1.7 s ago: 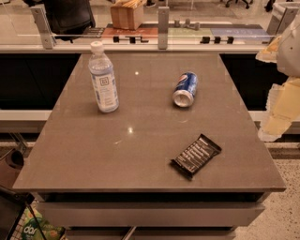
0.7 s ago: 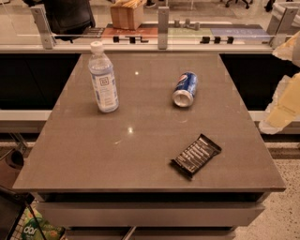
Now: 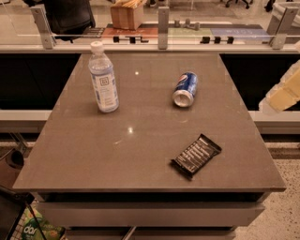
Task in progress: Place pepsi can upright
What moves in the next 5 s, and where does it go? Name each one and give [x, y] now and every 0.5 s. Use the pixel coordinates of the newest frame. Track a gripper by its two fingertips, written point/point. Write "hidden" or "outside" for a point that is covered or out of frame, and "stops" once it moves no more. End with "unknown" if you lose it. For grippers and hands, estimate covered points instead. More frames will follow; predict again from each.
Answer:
robot gripper: [262, 110]/[296, 45] [250, 92]/[298, 47] [238, 75]/[298, 49] [228, 70]/[298, 53] [227, 67]/[298, 54] [213, 62]/[289, 58] [199, 57]/[278, 62] [184, 54]/[264, 65] [174, 57]/[248, 69] [167, 62]/[236, 75] [166, 68]/[232, 80]

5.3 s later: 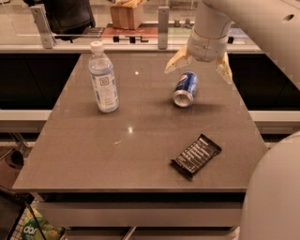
blue Pepsi can: [186, 89] [186, 89] [186, 89] [186, 89] [185, 89] [185, 89] [184, 88] [186, 88] [192, 87] [199, 88] [207, 86]
robot gripper: [166, 73]/[230, 83] [164, 74]/[227, 84] [161, 75]/[223, 83] [162, 78]/[217, 85] [170, 82]/[206, 87] [174, 84]/[198, 87] [173, 82]/[197, 85] [175, 82]/[199, 86] [182, 81]/[205, 87] [189, 81]/[212, 89] [197, 78]/[218, 87]

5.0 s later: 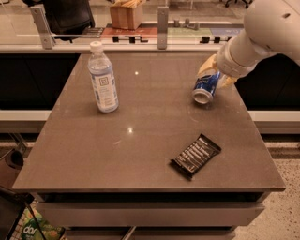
blue Pepsi can: [207, 86] [217, 83] [227, 79] [232, 71] [238, 64] [241, 58] [241, 58] [244, 49] [249, 40] [254, 32] [259, 25]
robot gripper: [197, 78]/[218, 87] [208, 73]/[227, 84] [219, 68]/[236, 82] [225, 60]/[241, 74] [232, 52]/[247, 66] [236, 45]/[251, 60] [236, 45]/[251, 60] [239, 38]/[253, 53] [244, 31]/[257, 44] [249, 24]/[262, 36] [254, 18]/[266, 28]

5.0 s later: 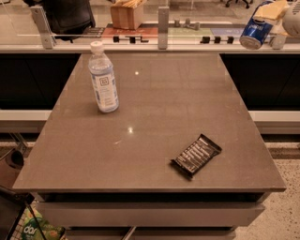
blue Pepsi can: [259, 25] [262, 23] [267, 18] [273, 10] [275, 11] [275, 14] [276, 17] [267, 17] [265, 18] [258, 28] [251, 39]
robot gripper: [254, 18]/[266, 28] [258, 16]/[270, 25] [264, 10]/[276, 18] [272, 3]/[282, 10] [274, 3]/[284, 8] [275, 8]/[284, 10] [276, 14]/[285, 13] [265, 15]/[276, 13] [262, 15]/[274, 14] [255, 26]/[267, 22] [247, 38]/[260, 31]

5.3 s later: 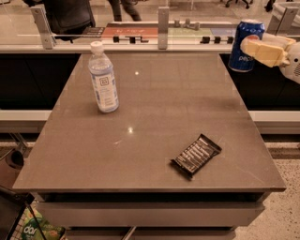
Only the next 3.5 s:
blue Pepsi can: [246, 46] [235, 54] [224, 63] [214, 70] [209, 75] [203, 74] [201, 74] [200, 73]
robot gripper: [242, 45]/[255, 37] [229, 55]/[244, 46] [217, 65]/[232, 55] [208, 73]/[223, 62] [202, 77]/[217, 66] [197, 78]/[211, 67] [195, 78]/[209, 68] [194, 77]/[208, 68]

